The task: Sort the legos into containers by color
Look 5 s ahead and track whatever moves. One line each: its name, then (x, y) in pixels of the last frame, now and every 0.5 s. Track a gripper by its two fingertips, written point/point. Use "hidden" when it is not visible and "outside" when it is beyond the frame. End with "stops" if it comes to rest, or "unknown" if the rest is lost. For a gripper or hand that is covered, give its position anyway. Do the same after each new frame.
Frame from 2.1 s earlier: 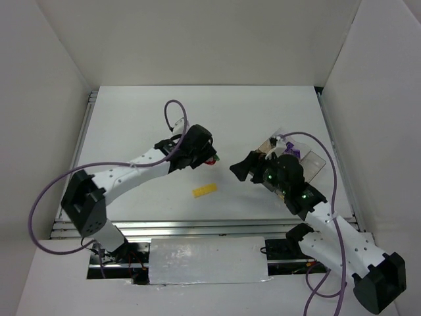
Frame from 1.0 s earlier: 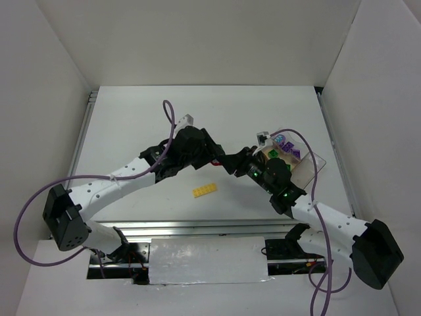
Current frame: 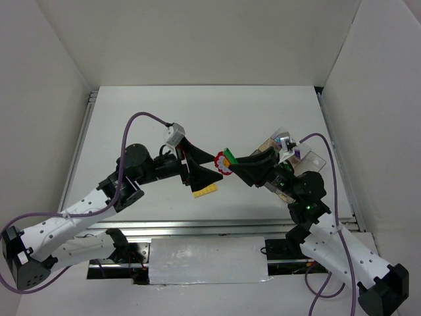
green lego brick: (231, 157) (228, 171) (228, 172) (228, 172) (250, 154) (316, 133) (310, 139) (291, 140) (273, 142) (273, 146) (271, 155)
red flower lego piece: (224, 163) (222, 178) (222, 179) (221, 180) (222, 177) (260, 157) (260, 167) stops
robot's left gripper: (215, 159)/(223, 176) (216, 162)/(224, 179) (221, 168)/(225, 182) (224, 175)/(225, 184) (221, 172)/(223, 180) (259, 151)/(265, 154) (258, 160)/(268, 163) (237, 156)/(255, 160) (190, 143)/(211, 143) (179, 158)/(200, 160) (178, 161)/(200, 162)
robot's right gripper: (228, 165)/(230, 160) (228, 178)/(228, 170) (227, 179)/(227, 171) (228, 181)/(228, 173) (244, 159)/(246, 153) (310, 135)/(314, 139) (302, 141)/(307, 146) (283, 141)/(290, 147) (272, 143)/(279, 146) (271, 146)/(277, 149) (267, 147)/(282, 154)

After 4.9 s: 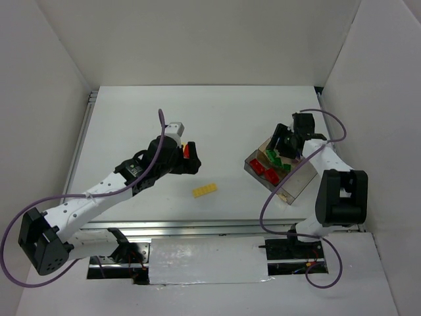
yellow rounded lego brick: (184, 149) (184, 149) hidden hidden (207, 163) (212, 166) (213, 166) (222, 175) (224, 183) (219, 179) (209, 167)
red lego brick: (188, 151) (188, 151) (188, 151) hidden (210, 167) (216, 171) hidden (233, 182) (232, 186) (227, 182) (227, 173)
robot's left gripper: (178, 161)/(200, 162) (178, 176)/(199, 178) (172, 168)/(194, 168) (177, 150)/(192, 151) (192, 163)/(202, 167) (213, 167)/(219, 177) (211, 165)/(218, 176) (208, 162)/(218, 180) (222, 181)/(221, 201) (225, 186)/(225, 194) (212, 171)/(213, 179)
robot's right gripper: (268, 147)/(281, 153) (256, 136)/(276, 142) (233, 152)/(254, 153) (233, 159)/(253, 158) (231, 155)/(249, 159) (214, 160)/(227, 164) (210, 166)/(214, 167) (230, 167)/(233, 161) (231, 190)/(229, 181) (225, 183)/(223, 176) (227, 179)/(226, 172)

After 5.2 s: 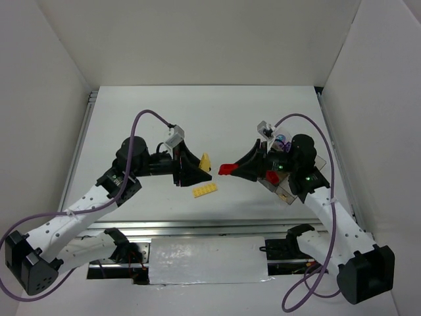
yellow rounded lego brick: (205, 163) (200, 155) (212, 158) (269, 165) (304, 170) hidden hidden hidden (300, 177) stops
red lego brick: (228, 169) (260, 155) (262, 165) (262, 169) hidden hidden hidden (262, 169) (262, 169) (262, 169) hidden
long yellow lego plate: (205, 190) (205, 190) (205, 190) (205, 190) (205, 190) (205, 190) (205, 190) (205, 190) (205, 190) (247, 168) (286, 159)
robot's left gripper: (210, 168)/(211, 176) (202, 161)/(207, 167) (208, 164)/(213, 170) (264, 176)/(269, 181) (303, 182)/(308, 188) (299, 170)/(309, 179) (272, 165)/(288, 177) (199, 171)/(213, 188) (204, 184)/(208, 190) (217, 171)/(222, 177) (303, 155)/(310, 161)
robot's right gripper: (231, 171)/(232, 165) (260, 153)/(267, 156) (260, 155)/(275, 163) (328, 141)/(338, 151) (316, 155)/(327, 164) (311, 158)/(325, 165) (299, 160)/(313, 165) (281, 163)/(297, 162) (277, 167)/(294, 163) (284, 163)/(303, 161) (309, 160)/(327, 163)

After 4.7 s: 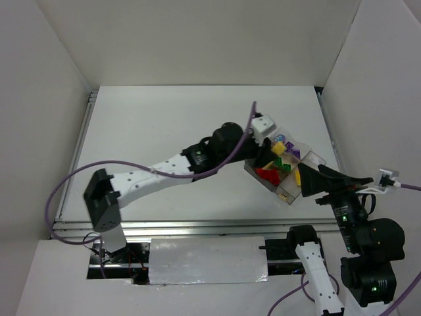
long yellow lego plate: (274, 154) (297, 163) hidden (309, 180) (305, 180) hidden (305, 180) (305, 180) (305, 176) (310, 170) hidden
robot's left gripper: (270, 149)/(276, 156) (303, 162)/(309, 167) (299, 157)/(315, 169) (225, 105)/(248, 110) (163, 132)/(188, 136) (148, 155)/(173, 161) (143, 172)/(166, 178) stops
robot's right gripper: (301, 159)/(320, 161) (307, 161)/(325, 164) (304, 161)/(322, 164) (302, 153)/(323, 156) (298, 146)/(318, 156) (295, 163)/(307, 183) (316, 176)/(323, 199) (316, 173)/(320, 188) (314, 166)/(318, 178) (316, 152)/(322, 166) (307, 145)/(318, 162)

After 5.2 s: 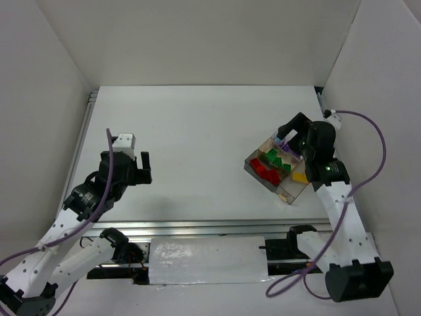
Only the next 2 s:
robot's left gripper: (124, 167)/(150, 167) (94, 159)/(122, 152) (66, 176)/(94, 164) (61, 183)/(88, 171) unknown
robot's right gripper: (281, 128)/(299, 141) (283, 146)/(306, 154) (317, 173)/(340, 179) (318, 177)/(343, 181) unknown

